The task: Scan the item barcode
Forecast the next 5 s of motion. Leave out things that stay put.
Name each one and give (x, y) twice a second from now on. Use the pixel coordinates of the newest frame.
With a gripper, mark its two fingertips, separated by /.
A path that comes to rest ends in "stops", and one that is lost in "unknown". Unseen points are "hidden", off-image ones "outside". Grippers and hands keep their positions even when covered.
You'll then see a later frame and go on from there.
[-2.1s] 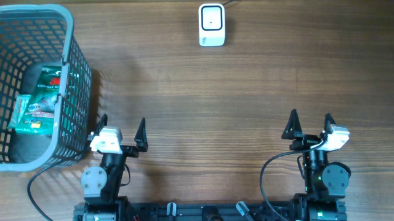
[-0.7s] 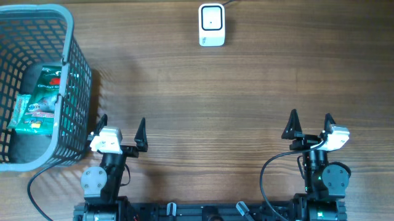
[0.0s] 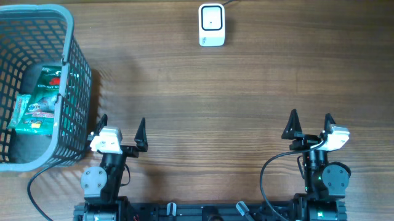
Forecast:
green 3M gloves package: (42, 100) (42, 100) (42, 100) (42, 100) (42, 100) (42, 100) (42, 100) (42, 100) (43, 98) (25, 80) (51, 93)
robot's left gripper: (108, 115)/(141, 119) (108, 115)/(141, 119) (135, 116)/(164, 132) (133, 109)/(163, 128) (111, 81)/(144, 84) (0, 103)/(19, 64) (11, 132)/(15, 95) (37, 137)/(42, 106) (57, 107)/(59, 98) (2, 75)/(2, 74) (69, 118)/(69, 118)

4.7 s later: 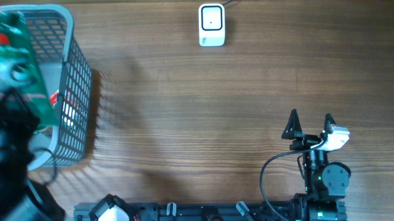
green 3M gloves package: (16, 72) (69, 103) (95, 112) (166, 99) (246, 104) (244, 108) stops
small jar with green lid: (39, 120) (39, 120) (39, 120) (39, 120) (39, 120) (39, 120) (39, 120) (39, 120) (39, 120) (39, 120) (32, 115)
robot's left gripper: (14, 90)/(14, 90) (82, 126)/(82, 126) (93, 129)/(93, 129) (161, 104)/(161, 104) (218, 105)/(227, 107) (148, 71)/(178, 68) (7, 92)/(23, 57) (22, 131)/(30, 98) (38, 130)/(48, 101) (40, 133)/(50, 107) (46, 133)/(54, 116)

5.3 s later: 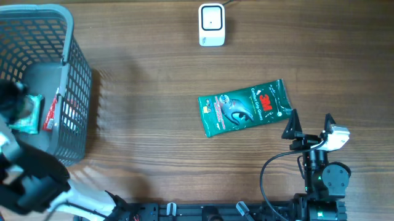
small jar with green lid: (22, 107) hidden hidden hidden (184, 104) (184, 104) (184, 104) (184, 104) (184, 104) (184, 104) hidden
small red-pink tissue pack: (68, 108) (68, 108) (68, 108) (68, 108) (68, 108) (68, 108) (68, 108) (67, 108) (65, 106) (128, 73) (193, 89)
robot's left gripper: (19, 117)/(28, 97) (63, 63)/(83, 51) (152, 84)/(171, 91) (174, 104)/(189, 112) (171, 100)/(196, 113) (45, 53)/(84, 30) (23, 99)/(39, 67) (61, 110)/(72, 90) (75, 101)/(75, 101) (44, 63)/(44, 63) (224, 84)/(224, 84)

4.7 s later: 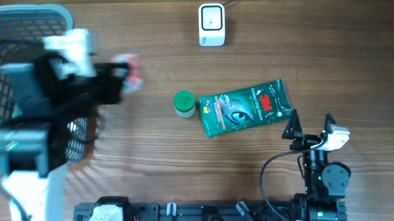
small red-pink tissue pack: (128, 73) (237, 99) (243, 107) (246, 112) stops
small green and white box: (69, 120) (69, 120) hidden hidden (69, 120) (68, 120) (52, 107) (77, 81) (174, 86) (215, 114) (215, 114)
robot's left gripper: (127, 67)/(127, 67) (242, 96)/(242, 96) (230, 97)/(252, 102) (95, 38)/(128, 29) (12, 123)/(23, 89) (64, 126)/(83, 103) (72, 122)/(74, 119) (37, 76)/(42, 69) (196, 90)/(202, 89) (205, 111)/(229, 109) (40, 56)/(71, 25)

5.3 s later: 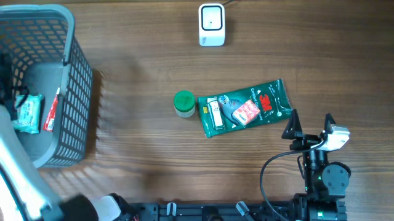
red stick sachet: (52, 110) (52, 110) (53, 109) (60, 102) (83, 81) (124, 89) (169, 104) (214, 119) (223, 122) stops
robot's left gripper: (3, 106)/(0, 66) (50, 113)/(42, 87) (64, 112)/(60, 100) (41, 93)/(41, 93) (47, 73)/(47, 73) (192, 85)/(192, 85) (210, 115)/(226, 115) (57, 65)/(89, 34) outside (19, 142)/(23, 112) (23, 143)/(26, 113)

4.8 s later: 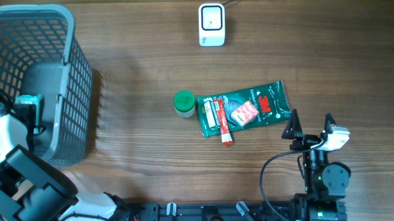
light teal wipes packet: (25, 114) (26, 113) (26, 112) (25, 78) (143, 73) (247, 77) (262, 76) (260, 79) stops
robot's left gripper: (24, 146)/(27, 116) (30, 133)/(34, 104) (37, 119)/(37, 119) (11, 83)/(12, 83) (164, 88)/(164, 88) (245, 86)/(245, 86) (254, 91)/(261, 93) (220, 58)/(249, 74) outside/(143, 6) (2, 76)/(81, 74) outside

